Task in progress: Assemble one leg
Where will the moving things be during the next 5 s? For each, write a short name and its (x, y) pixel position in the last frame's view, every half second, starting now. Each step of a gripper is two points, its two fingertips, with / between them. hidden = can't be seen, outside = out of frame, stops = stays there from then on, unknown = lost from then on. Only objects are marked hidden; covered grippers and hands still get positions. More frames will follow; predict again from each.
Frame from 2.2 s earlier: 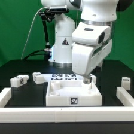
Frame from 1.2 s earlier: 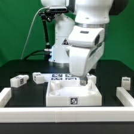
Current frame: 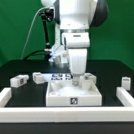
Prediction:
white square tabletop: (73, 93) (73, 93) (73, 93) (73, 93) (73, 93) (77, 94) (86, 96) (98, 100) (100, 101) stops
gripper: (75, 85)/(73, 79) (75, 84)/(72, 78) (70, 85)/(68, 79) (67, 89)/(66, 82) (66, 86)/(66, 85) (66, 85)/(66, 85) (76, 89)/(76, 88) (86, 92)/(86, 91) (88, 93)/(88, 92) (89, 95)/(87, 90) (89, 96)/(86, 89)

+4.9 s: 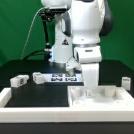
gripper: (89, 96)/(86, 89) (92, 84)/(91, 78) (98, 79)/(99, 74) (97, 79)/(111, 75) (111, 77)/(129, 76) (110, 77)/(128, 77) (115, 76)/(133, 76) (114, 78)/(132, 80) (117, 81)/outside (121, 82)/(132, 83) (122, 82)/(131, 83)

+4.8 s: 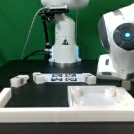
white table leg with tags: (126, 83) (124, 79) (116, 68) (115, 72) (113, 62) (111, 64) (109, 68) (112, 72) (118, 75) (121, 80) (123, 87)
gripper: (122, 82)/(131, 83) (120, 78)/(128, 78) (113, 65)/(122, 66) (111, 70)/(119, 70) (106, 60)/(115, 59) (107, 59)/(117, 58) (103, 65)/(113, 64) (107, 70)/(117, 68) (114, 73)/(124, 71) (115, 75)/(125, 74) (115, 83)/(126, 82)

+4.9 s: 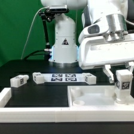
white table leg with tags: (123, 86) (122, 89) (121, 90) (121, 90) (121, 90) (121, 90) (121, 90) (120, 90) (120, 90) stops
gripper: (117, 81)/(127, 80) (112, 86)/(123, 85) (113, 87)/(125, 86) (108, 88)/(130, 86) (109, 84)/(131, 81) (109, 82)/(132, 79) (110, 85)/(132, 80) (112, 86)/(130, 82) (114, 85)/(125, 83) (118, 83)/(127, 85) (121, 83)/(128, 85)

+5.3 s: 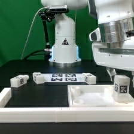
gripper: (116, 82)/(133, 86) (110, 85)/outside (110, 87)/(132, 83) (115, 86)/(128, 84) (115, 85)/(126, 85) (114, 85)/(122, 86) (118, 84)/(120, 87) (118, 83)/(124, 89) (112, 84)/(133, 87) (109, 87)/(133, 85) (113, 87)/(127, 85)

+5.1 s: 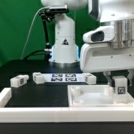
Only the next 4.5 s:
gripper: (114, 87)/(126, 86) (113, 86)/(124, 86) (118, 86)/(123, 87) (122, 85)/(121, 88) (122, 84)/(124, 89) (115, 85)/outside (110, 87)/outside (115, 87)/(126, 86) (114, 87)/(125, 87) (120, 86)/(125, 88)

